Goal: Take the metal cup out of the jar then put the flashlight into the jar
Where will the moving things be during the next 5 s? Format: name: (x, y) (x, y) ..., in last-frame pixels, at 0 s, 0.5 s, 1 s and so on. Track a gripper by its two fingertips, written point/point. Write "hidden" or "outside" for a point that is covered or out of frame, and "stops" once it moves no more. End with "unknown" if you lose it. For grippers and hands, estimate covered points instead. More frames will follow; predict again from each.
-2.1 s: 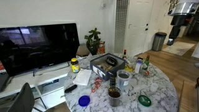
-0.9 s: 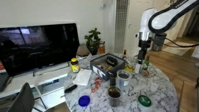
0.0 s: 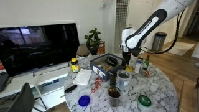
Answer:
clear plastic jar: (123, 79) (123, 79) (123, 79) (123, 79) (124, 79) (124, 79) (125, 79) (128, 79) (130, 77) (132, 74) (137, 72)
silver metal cup: (123, 81) (123, 81) (123, 81) (123, 81) (123, 80) (124, 80) (125, 80) (128, 80) (130, 78) (132, 74) (136, 72)
gripper: (128, 65)/(125, 69) (129, 65)/(127, 70) (130, 66)/(127, 70) (130, 68)/(128, 71) (130, 69)/(128, 72) (129, 72)/(128, 73) (128, 71)/(128, 72) (130, 71)/(130, 72) (132, 69)/(132, 70) (133, 67)/(133, 67) (137, 65)/(137, 66)

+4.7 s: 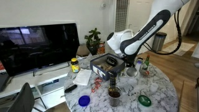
clear plastic jar: (132, 73) (139, 72) (138, 71) (137, 70) (138, 71) (140, 72) (141, 75) (142, 73) (143, 69) (144, 59) (146, 54)
silver metal cup: (132, 73) (138, 72) (137, 71) (136, 71) (138, 72) (139, 73) (140, 75) (141, 74) (142, 70) (143, 61) (144, 57)
gripper: (134, 66)/(134, 67) (138, 66)/(138, 66) (138, 67)/(138, 67) (134, 67)/(134, 68) (135, 66)/(135, 66) (138, 67)/(138, 67) (138, 69)/(138, 69) (138, 69)/(138, 69) (140, 63)/(140, 64) (140, 54)/(140, 54) (140, 50)/(140, 50)

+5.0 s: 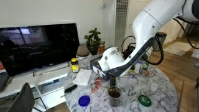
clear plastic jar: (146, 54) (147, 53) (149, 56) (150, 60) (146, 60) (143, 63) (139, 67) (132, 75) (127, 77) stops
silver metal cup: (144, 57) (140, 65) (129, 93) (127, 96) (128, 96) stops
gripper: (140, 50)/(140, 50) (141, 49)/(141, 50) (144, 53)/(144, 53) (144, 56)/(144, 57) (143, 52)/(143, 52) (142, 50)/(142, 50) (138, 58)/(138, 58) (133, 65)/(133, 65) (130, 68)/(130, 68) (129, 68)/(129, 68) (131, 67)/(131, 67)

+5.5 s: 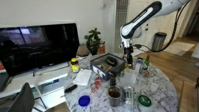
black and yellow flashlight: (113, 82) (113, 82) (113, 82) (113, 82) (113, 82) (113, 82) (113, 82) (113, 82) (113, 82) (112, 76) (120, 59)
gripper: (132, 68)/(132, 69) (128, 64)/(127, 66) (119, 65)/(119, 70) (117, 67)/(118, 72) (114, 68)/(116, 73) (113, 70)/(115, 75) (113, 70)/(115, 75) (112, 73)/(115, 78) (112, 75)/(114, 78) (112, 69)/(113, 73) (120, 50)/(121, 52)

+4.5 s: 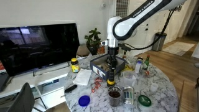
black and yellow flashlight: (112, 76) (121, 58) (126, 60) (129, 65) (128, 70) (127, 74) (128, 76) (129, 78) stops
gripper: (112, 68)/(113, 72) (121, 49)/(122, 51) (130, 47)/(131, 49) (129, 58)/(130, 60) (128, 64)/(129, 67) (127, 67)/(128, 70) (129, 70)/(129, 73) (128, 67)/(129, 71) (130, 60)/(129, 63) (133, 64)/(131, 66) (131, 68)/(130, 70)

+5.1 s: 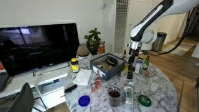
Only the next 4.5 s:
clear plastic jar: (128, 79) (128, 79) (128, 79) (129, 79) (129, 79) (129, 79) (129, 78) (126, 71) (118, 57) (113, 57)
black and yellow flashlight: (130, 77) (129, 77) (130, 77) (131, 78) (132, 79) (132, 78) (131, 77) (128, 68) (121, 54) (115, 54)
gripper: (131, 67)/(129, 70) (130, 66)/(128, 68) (130, 63)/(128, 65) (131, 67)/(130, 69) (132, 71)/(131, 74) (132, 75)/(131, 76) (131, 74)/(131, 75) (129, 66)/(129, 66) (123, 52)/(123, 52) (119, 54)/(119, 54)

